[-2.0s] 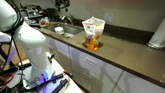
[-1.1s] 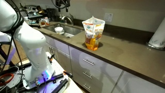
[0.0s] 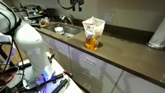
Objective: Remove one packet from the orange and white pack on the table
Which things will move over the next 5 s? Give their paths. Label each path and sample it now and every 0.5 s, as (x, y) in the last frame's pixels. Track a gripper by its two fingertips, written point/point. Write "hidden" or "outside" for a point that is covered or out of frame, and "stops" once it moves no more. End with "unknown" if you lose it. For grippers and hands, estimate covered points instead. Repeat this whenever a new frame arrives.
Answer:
gripper: (80, 11)/(74, 11) (88, 13)/(82, 13) (95, 17)/(89, 16) (99, 21)/(94, 20) (99, 22)/(94, 20) (94, 25)/(92, 23) (95, 28)/(93, 26) (95, 30)/(94, 27) (94, 35)/(93, 32) (93, 37)/(92, 35) (92, 34)/(92, 33)

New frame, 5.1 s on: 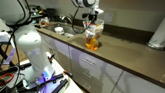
gripper: (92, 33)/(92, 33) (91, 28)/(91, 28) (91, 22)/(91, 22) (91, 17)/(91, 17) (94, 26)/(93, 24) (95, 34)/(94, 31) (94, 39)/(94, 36) (93, 33)/(93, 32) (88, 24)/(88, 24) (90, 17)/(90, 17) (93, 20)/(93, 19)

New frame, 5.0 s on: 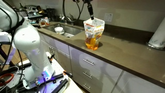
orange and white snack bag: (94, 33) (94, 33) (93, 34) (93, 34) (92, 33) (89, 33) stops
small purple, red and white packet: hidden hidden hidden hidden hidden (87, 26) (87, 22) (88, 17) (91, 16) (99, 18) (106, 20)
gripper: (93, 20)/(93, 19) (95, 29)/(94, 26) (92, 39)/(91, 36) (92, 41)/(91, 38) (90, 34)/(90, 33) (87, 28)/(87, 28) (88, 23)/(88, 23) (90, 18)/(89, 18) (91, 13)/(91, 13) (97, 13)/(97, 12) (108, 19)/(107, 18)

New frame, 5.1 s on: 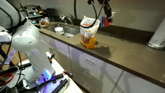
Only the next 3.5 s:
small purple, red and white packet: (108, 21) (110, 32) (109, 39) (108, 46) stops
gripper: (110, 22)/(109, 21) (112, 33)/(112, 32) (109, 44)/(108, 42) (110, 48)/(109, 46) (107, 44)/(105, 41) (99, 35)/(97, 32) (95, 28)/(94, 26) (95, 19)/(93, 18)

